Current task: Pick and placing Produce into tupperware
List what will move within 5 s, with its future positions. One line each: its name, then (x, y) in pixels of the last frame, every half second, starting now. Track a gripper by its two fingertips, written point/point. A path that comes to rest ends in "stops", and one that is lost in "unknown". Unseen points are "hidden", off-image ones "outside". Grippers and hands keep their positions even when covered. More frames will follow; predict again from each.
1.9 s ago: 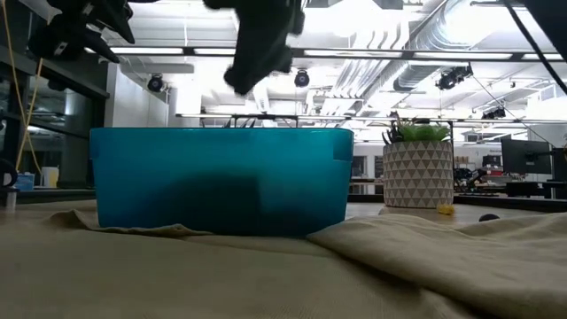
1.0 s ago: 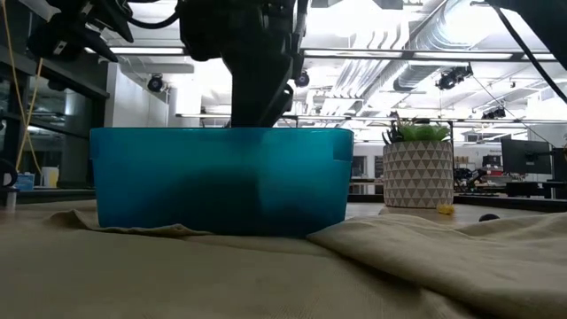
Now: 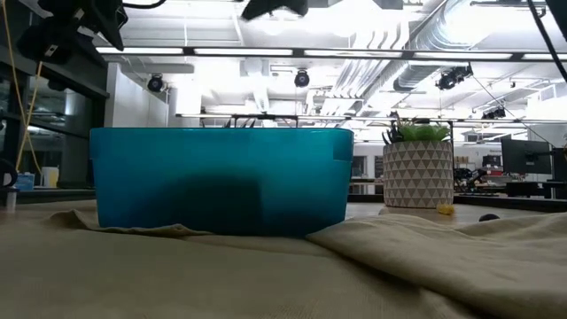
robot's right gripper: (236, 5)/(244, 21) outside outside (402, 22)/(408, 34) (426, 86)/(435, 96) (450, 96)/(457, 110) (488, 95)/(496, 111) (507, 111)/(517, 121) (490, 145)/(503, 152) (464, 177)/(480, 184) (433, 174)/(449, 180)

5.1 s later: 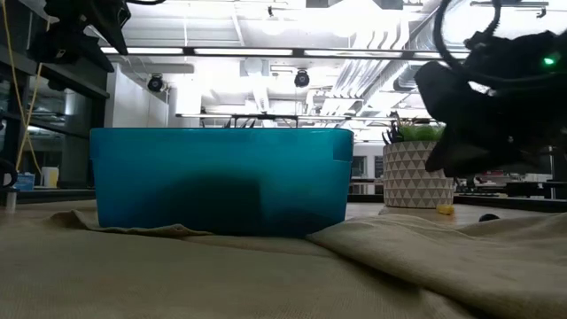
yellow oblong produce piece: (445, 209) (445, 209) (445, 209) (445, 209) (445, 209) (445, 209) (447, 210) (461, 210) (453, 209) (449, 210) (404, 173)
robot's right gripper: (428, 168)/(444, 173) (432, 171)/(446, 175) (440, 170)/(455, 173) (435, 177)/(450, 179) (434, 181)/(450, 182) (436, 189)/(451, 189) (433, 201)/(449, 200) (448, 211)/(465, 213) (444, 211)/(455, 212) (440, 211)/(450, 212) (395, 179)/(403, 181)

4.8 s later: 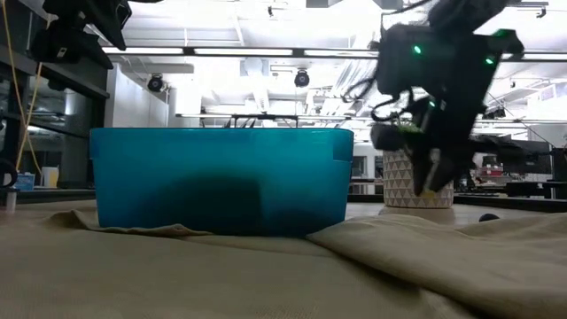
yellow oblong produce piece: (427, 193) (369, 142) (323, 66) hidden hidden hidden hidden (236, 28) (237, 87) hidden hidden
robot's left gripper: (113, 68)/(124, 52) (112, 68)/(123, 52) (112, 68)/(123, 52) (112, 68)/(123, 52) (112, 67)/(123, 52) (111, 68)/(121, 52) (112, 68)/(122, 52) (110, 69)/(120, 53) (110, 69)/(120, 53) (110, 68)/(120, 53) (92, 78)/(100, 64)
robot's right gripper: (418, 197)/(427, 198) (361, 146)/(369, 148) (314, 70)/(321, 74) (291, 0)/(296, 9) outside outside outside (226, 14)/(229, 23) (227, 90)/(231, 96) (243, 127)/(253, 136) (240, 119)/(251, 129)

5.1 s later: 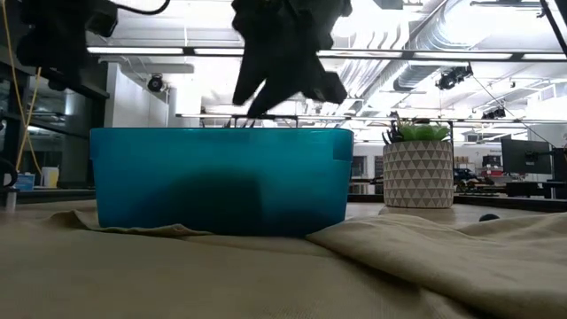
robot's left gripper: (80, 82)/(87, 69) (71, 84)/(78, 71) (138, 47)/(144, 28) (127, 42)/(131, 22) (117, 45)/(121, 26) stops
robot's right gripper: (238, 108)/(249, 119) (265, 8)/(273, 20) (345, 29)/(354, 35) (379, 94)/(389, 100) (384, 67)/(394, 77) (393, 98)/(405, 108) (450, 130)/(465, 135) (450, 148)/(467, 152) (440, 149)/(456, 152) (455, 145)/(473, 149) (467, 155)/(486, 158)

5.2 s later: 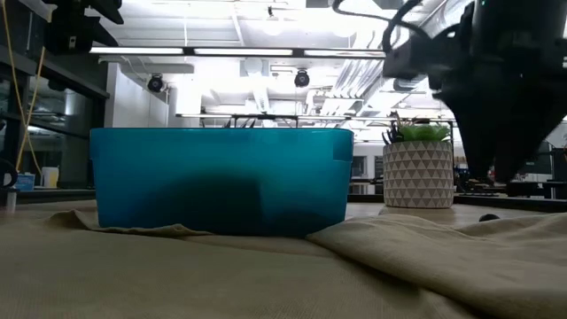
small dark round fruit: (489, 221) (489, 221) (489, 221) (489, 221) (488, 221) (486, 221) (484, 221) (469, 213) (420, 178) (389, 146) (349, 114)
robot's right gripper: (478, 180)/(498, 182) (483, 210)/(503, 210) (474, 209)/(493, 210) (472, 212)/(499, 212) (473, 224)/(500, 224) (472, 225)/(499, 225) (475, 225)/(491, 225) (470, 224)/(485, 224) (415, 180)/(427, 180) (384, 149)/(395, 150) (351, 118)/(361, 120)

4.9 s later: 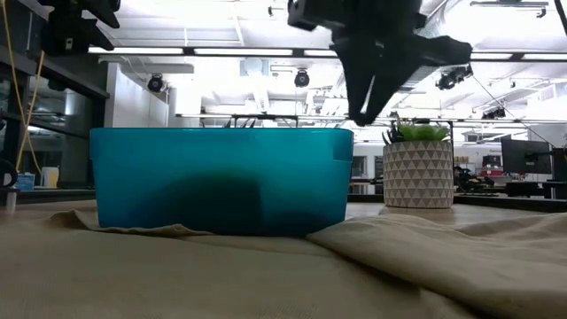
small dark round fruit: (361, 120) (299, 93) (261, 94) (242, 106) hidden hidden hidden hidden hidden hidden hidden
robot's left gripper: (113, 49)/(117, 30) (113, 49)/(117, 30) (113, 49)/(117, 30) (111, 47)/(115, 27) (111, 47)/(116, 27) (111, 47)/(116, 27) (110, 48)/(115, 29) (111, 50)/(117, 31) (111, 50)/(116, 31) (109, 50)/(115, 30) (97, 57)/(103, 38)
robot's right gripper: (357, 123)/(367, 125) (292, 94)/(302, 100) (252, 82)/(261, 90) (231, 112)/(241, 120) (227, 108)/(241, 120) (227, 82)/(241, 93) (302, 59)/(313, 66) (317, 123)/(335, 126) (306, 171)/(329, 173) (310, 190)/(334, 191) (307, 195)/(331, 197)

